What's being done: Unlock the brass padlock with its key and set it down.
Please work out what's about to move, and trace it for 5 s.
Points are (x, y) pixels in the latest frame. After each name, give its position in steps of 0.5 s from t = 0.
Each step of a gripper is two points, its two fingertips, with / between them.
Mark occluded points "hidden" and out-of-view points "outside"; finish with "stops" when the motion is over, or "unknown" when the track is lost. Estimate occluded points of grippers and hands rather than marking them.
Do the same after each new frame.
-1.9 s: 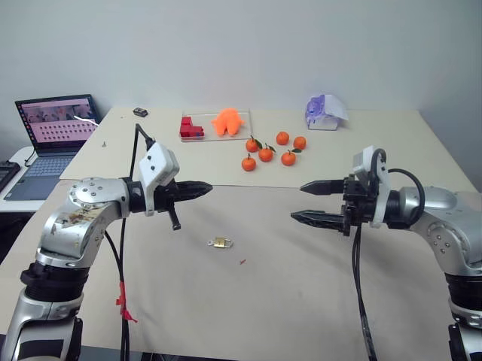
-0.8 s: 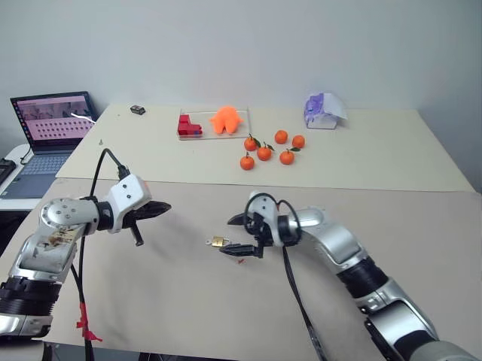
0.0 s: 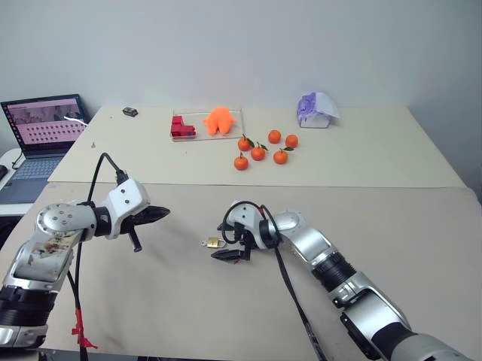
brass padlock: (215, 242) (215, 244) (249, 231) (272, 222) (283, 213) (283, 213) (280, 212) (286, 208) (285, 212) (285, 218) (285, 216)
small silver key: (204, 243) (205, 244) (237, 231) (258, 221) (269, 211) (270, 211) (267, 211) (272, 206) (271, 210) (271, 216) (270, 214)
left gripper: (170, 211)/(169, 212) (172, 207)/(171, 208) (218, 196)/(216, 198) (248, 199)/(247, 201) (255, 203)/(254, 205) (266, 207)/(265, 208) (269, 210)/(268, 211) (270, 211)/(268, 213) (270, 214)/(269, 215) stops
right gripper: (211, 256)/(217, 229) (212, 250)/(215, 240) (245, 238)/(248, 226) (267, 229)/(271, 216) (278, 220)/(283, 207) (279, 220)/(283, 207) (275, 220)/(280, 207) (280, 216)/(285, 203) (279, 220)/(285, 206) (279, 225)/(285, 212) (279, 224)/(284, 210)

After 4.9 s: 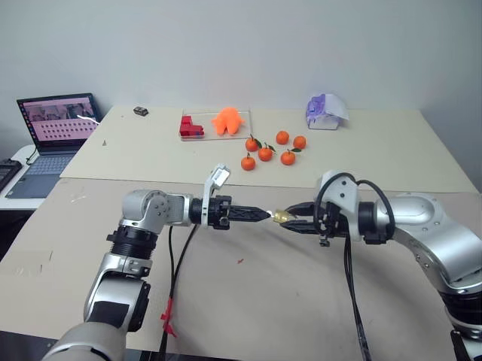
right gripper: (279, 224)/(284, 211) (279, 224)/(284, 210) (280, 225)/(285, 211) (278, 227)/(283, 213) (277, 228)/(282, 214) stops

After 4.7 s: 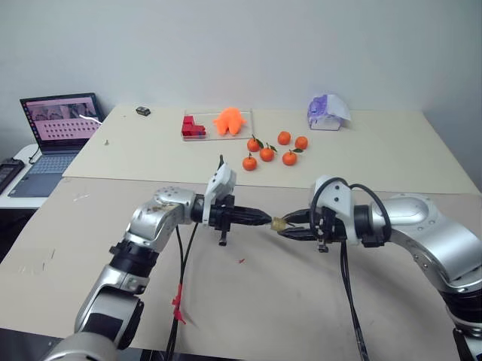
brass padlock: (282, 224) (283, 222) (284, 219) (285, 218) (285, 218) (285, 218) (278, 215) (281, 213) (282, 214) (278, 213) (277, 213)
small silver key: (268, 221) (269, 219) (269, 216) (270, 214) (270, 214) (270, 214) (265, 211) (267, 209) (269, 211) (267, 208) (265, 208)
left gripper: (273, 220)/(271, 219) (276, 215)/(273, 217) (279, 209)/(275, 216) (284, 216)/(280, 219) (286, 220)/(283, 221) (284, 219)/(281, 220) (277, 216)/(274, 217) (279, 214)/(277, 214) (282, 215)/(279, 216) (279, 214)/(276, 214) (277, 213)/(275, 214)
right gripper: (277, 233)/(282, 219) (278, 230)/(282, 216) (279, 227)/(283, 213) (278, 226)/(283, 212) (278, 227)/(284, 210) (277, 231)/(284, 208) (282, 222)/(289, 203) (288, 219)/(290, 217) (288, 213)/(290, 211) (285, 217)/(288, 216) (291, 215)/(293, 212)

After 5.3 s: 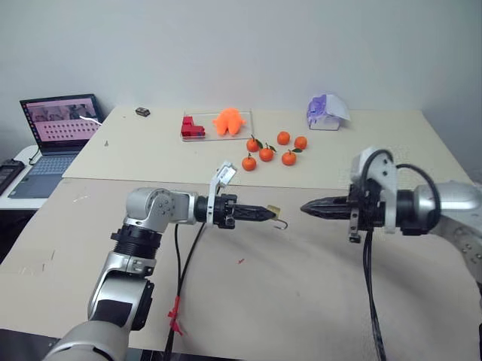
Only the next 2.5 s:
brass padlock: (276, 215) (274, 223) (284, 242) (281, 250) (271, 248) (277, 249)
small silver key: (264, 210) (263, 217) (274, 237) (270, 245) (259, 245) (266, 246)
left gripper: (276, 215)/(274, 216) (275, 223)/(273, 224) (286, 240)/(284, 242) (283, 246)/(280, 249) (252, 230)/(238, 238) (234, 223)/(223, 206)
right gripper: (300, 209)/(302, 207) (283, 230)/(294, 196) (275, 223)/(288, 191) (273, 219)/(286, 188) (273, 219)/(286, 189) (301, 244)/(312, 213)

